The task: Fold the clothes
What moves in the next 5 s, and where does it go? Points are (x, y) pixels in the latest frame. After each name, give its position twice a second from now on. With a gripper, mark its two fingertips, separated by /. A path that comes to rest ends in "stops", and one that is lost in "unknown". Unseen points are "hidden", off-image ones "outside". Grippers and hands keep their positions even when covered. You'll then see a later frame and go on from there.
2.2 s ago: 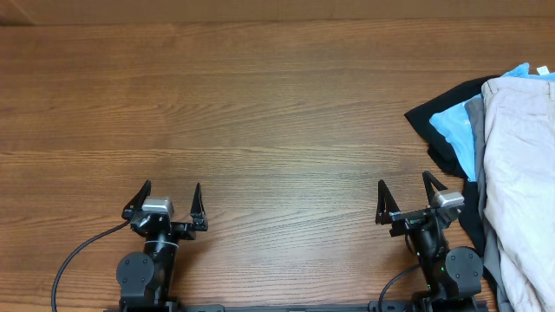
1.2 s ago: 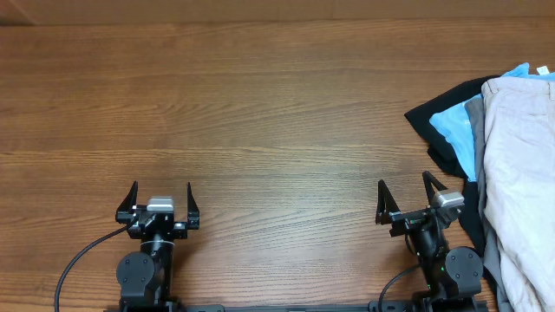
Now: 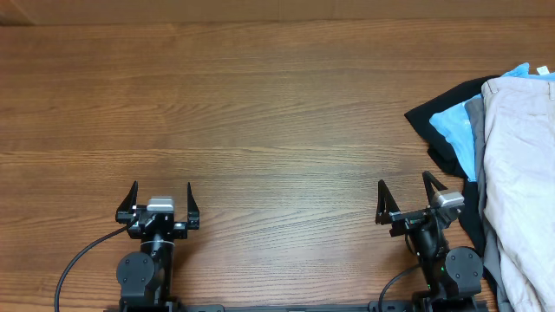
robot's right gripper: (381, 182)/(423, 173) (381, 182)/(423, 173) (381, 182)/(423, 173) (382, 181)/(423, 172) (444, 181)/(498, 173) (430, 138)/(486, 147) (397, 131)/(446, 138) (451, 112)/(495, 130) (481, 89)/(522, 104) (482, 88)/(517, 102) (479, 103)/(504, 111)

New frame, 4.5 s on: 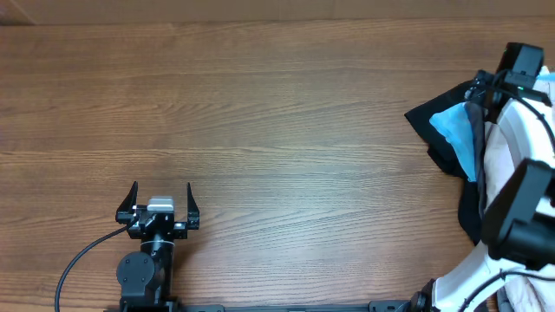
beige shorts: (524, 184) (525, 184) (526, 184) (490, 163) (407, 148) (335, 151) (322, 152) (314, 153) stops
robot's right gripper: (482, 88)/(517, 102) (479, 103)/(504, 111) (500, 102)/(501, 102) (496, 67)/(497, 67) (321, 65)/(322, 65) (204, 118)/(232, 105) (268, 92)/(309, 83) (398, 101)/(441, 111) (413, 119)/(455, 134) (412, 124)/(454, 140) (408, 130)/(449, 148)

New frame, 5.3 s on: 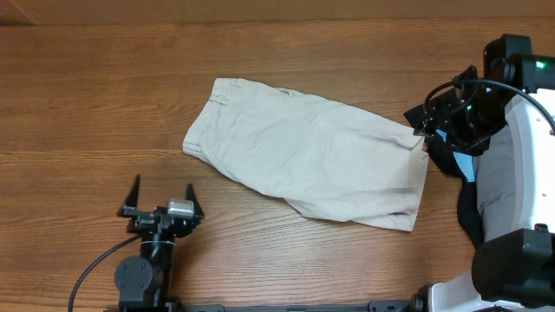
beige shorts: (314, 153) (314, 153) (314, 153) (314, 153) (314, 153) (312, 151) (302, 138) (288, 130) stops
robot's left gripper: (140, 176)/(189, 183) (142, 152)/(198, 168) (160, 63)/(208, 67) (230, 92)/(230, 92) (254, 122)/(254, 122) (245, 129)/(246, 129) (236, 130)/(237, 130) (215, 111)/(215, 111) (165, 40)/(195, 32) (147, 67)/(176, 59) (140, 71)/(171, 63)
robot's right gripper: (414, 133)/(443, 146) (408, 138)/(436, 153) (410, 141)/(431, 153) (408, 171)/(409, 172) (402, 190)/(402, 190) (398, 173)/(398, 174) (384, 140)/(384, 140) (370, 123)/(380, 126) (388, 82)/(408, 88) (375, 98)/(390, 103) (365, 99)/(384, 106)

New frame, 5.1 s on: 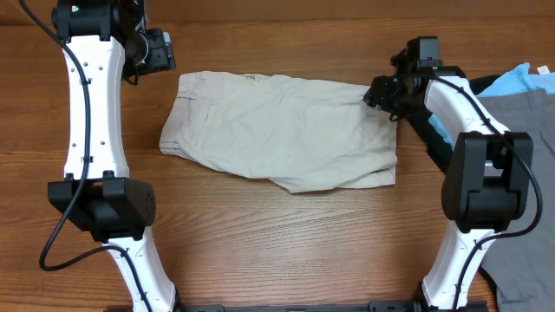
robot's left gripper: (140, 71)/(171, 64) (140, 73)/(171, 65) (138, 67)/(171, 58) (158, 80)/(186, 71) (172, 77)/(193, 67) (184, 75)/(195, 69) (188, 73)/(198, 67) (194, 72)/(195, 72) (192, 73)/(199, 69) (196, 74)/(204, 69) (199, 72)/(201, 71)
robot's right gripper: (365, 99)/(383, 106) (366, 98)/(375, 101) (362, 93)/(377, 98) (362, 98)/(377, 102) (362, 98)/(377, 103) (362, 98)/(377, 102) (361, 93)/(377, 98) (370, 95)/(370, 95) (368, 98)/(375, 101) (362, 95)/(378, 100) (369, 97)/(370, 97)

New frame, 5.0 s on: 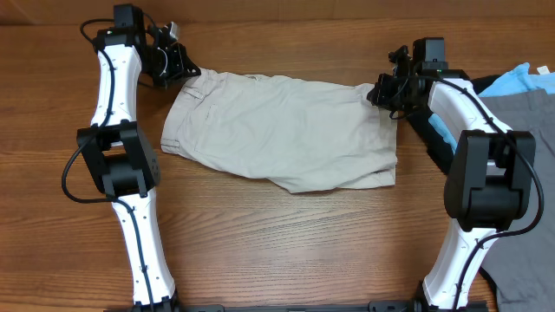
beige shorts: (285, 129) (285, 129) (285, 129) (285, 129) (285, 129) (285, 128) (281, 127) (274, 128) (271, 140) (269, 156) (267, 173)
robot's left gripper: (199, 72)/(201, 71) (198, 68)/(199, 68) (198, 70)/(198, 69) (198, 69)/(198, 69) (198, 69)/(198, 69) (198, 69)/(198, 69) (192, 72)/(192, 72) (163, 47)/(163, 47) (192, 127)/(193, 127) (195, 188)/(195, 188) (190, 232)/(190, 232)
robot's right gripper: (369, 97)/(370, 97) (365, 101)/(375, 105) (361, 103)/(368, 105) (362, 98)/(376, 101) (361, 95)/(371, 96) (365, 98)/(365, 98) (387, 103)/(387, 103) (396, 146)/(396, 146) (398, 161)/(398, 161) (387, 202)/(387, 202) (381, 249)/(381, 249)

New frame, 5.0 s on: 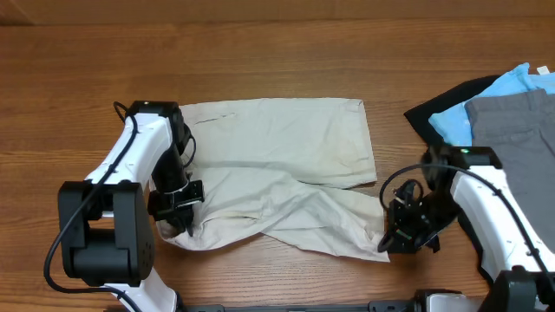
beige shorts: (267, 174) (263, 181) (263, 181) (263, 181) (263, 181) (263, 181) (264, 172) (266, 153) (266, 145) stops
robot's left gripper: (190, 234)/(190, 233) (189, 242)/(209, 236) (188, 150)/(188, 150) (182, 132)/(182, 132) (178, 150)/(178, 150) (179, 154)/(179, 154) (185, 130)/(185, 130) (194, 102)/(194, 102) (195, 82)/(195, 82) (182, 104)/(182, 104) (173, 131)/(176, 130)
robot's right gripper: (381, 250)/(381, 250) (365, 233)/(393, 245) (366, 140)/(402, 151) (361, 112)/(361, 113) (336, 119)/(336, 119) (332, 129)/(332, 129) (333, 108)/(333, 108) (350, 81)/(350, 81) (367, 60)/(373, 60) (375, 101)/(375, 101) (364, 149)/(364, 149)

